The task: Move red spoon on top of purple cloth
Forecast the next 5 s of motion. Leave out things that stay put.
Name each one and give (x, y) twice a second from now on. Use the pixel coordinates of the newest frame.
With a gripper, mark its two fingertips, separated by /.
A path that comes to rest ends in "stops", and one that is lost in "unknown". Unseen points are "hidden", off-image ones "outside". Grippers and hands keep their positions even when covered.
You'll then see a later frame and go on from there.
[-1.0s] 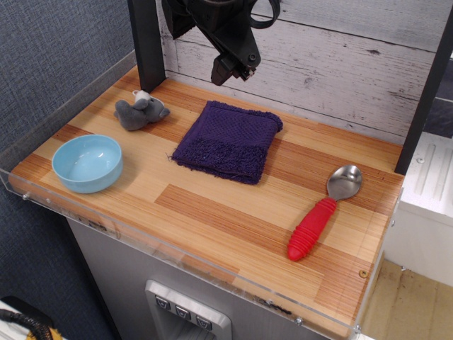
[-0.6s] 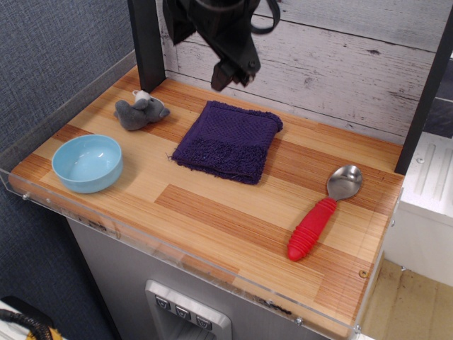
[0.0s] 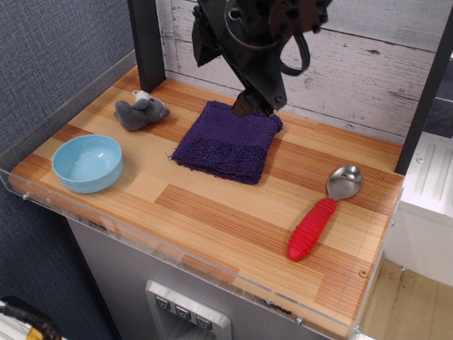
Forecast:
red-handled spoon: (324, 211) (324, 211) (324, 211) (324, 212) (327, 212) (324, 217) (308, 214) (278, 154) (248, 93) (218, 82) (209, 102)
black robot gripper: (200, 65)/(239, 115) (231, 118)/(281, 159) (236, 169)/(290, 197) (282, 206)/(327, 235) (305, 209)/(348, 237) (305, 214)/(335, 237) (291, 215)/(311, 234) (262, 154)/(282, 174) (232, 93)/(253, 113) (201, 82)/(221, 100) (190, 103)/(210, 121)

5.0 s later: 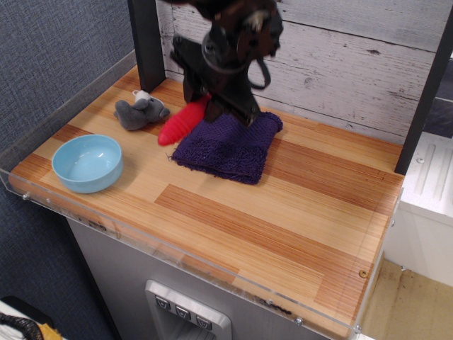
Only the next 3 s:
red-handled spoon: (209, 102) (208, 134) (206, 140) (214, 148) (219, 153) stops
purple cloth: (227, 142) (227, 141) (228, 139) (238, 143) (244, 146) stops
black robot gripper: (190, 103)/(210, 121) (191, 135)/(210, 154) (190, 136)/(212, 155) (195, 129)/(225, 157) (202, 103)/(239, 138) (205, 46)/(246, 87) (197, 4)/(243, 50)

